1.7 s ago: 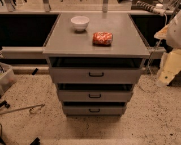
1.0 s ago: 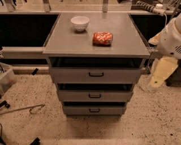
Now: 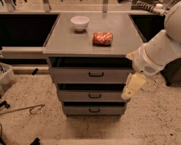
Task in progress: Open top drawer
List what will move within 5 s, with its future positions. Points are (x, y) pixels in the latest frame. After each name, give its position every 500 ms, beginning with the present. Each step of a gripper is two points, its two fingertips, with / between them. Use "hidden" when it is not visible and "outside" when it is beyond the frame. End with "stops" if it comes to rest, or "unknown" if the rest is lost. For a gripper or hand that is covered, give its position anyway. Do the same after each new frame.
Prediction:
robot gripper: (124, 98)/(126, 56) (117, 99)/(122, 62) (113, 97)/(121, 64) (111, 95)/(121, 64) (108, 93)/(119, 64) (104, 92)/(114, 65) (103, 91)/(113, 65) (102, 90)/(114, 66) (103, 91)/(114, 66) stops

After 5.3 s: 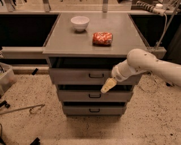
grey top drawer: (96, 71) (95, 72) (96, 72) (96, 74) (96, 74) (96, 76) (96, 79) stops
robot gripper: (103, 91)/(113, 68) (102, 93)/(113, 69) (102, 93)/(113, 69) (103, 96)/(113, 71) (103, 97)/(113, 72) (105, 104)/(114, 77) (109, 115)/(119, 86) (107, 113)/(117, 84) (105, 106)/(114, 78) (103, 103)/(110, 78) (104, 107)/(110, 82)

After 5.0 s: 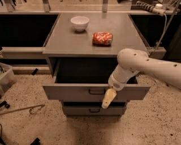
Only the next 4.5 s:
grey top drawer: (96, 79) (97, 83) (97, 86) (97, 88) (97, 92) (97, 93) (97, 94) (98, 99) (98, 101) (98, 101)
robot gripper: (104, 107)/(110, 82) (106, 112)/(113, 86) (108, 120)/(116, 93) (111, 127)/(118, 99) (115, 139)/(124, 108) (114, 142)/(124, 111) (115, 143)/(124, 112) (117, 144)/(128, 118) (121, 144)/(130, 122) (124, 144)/(132, 125)

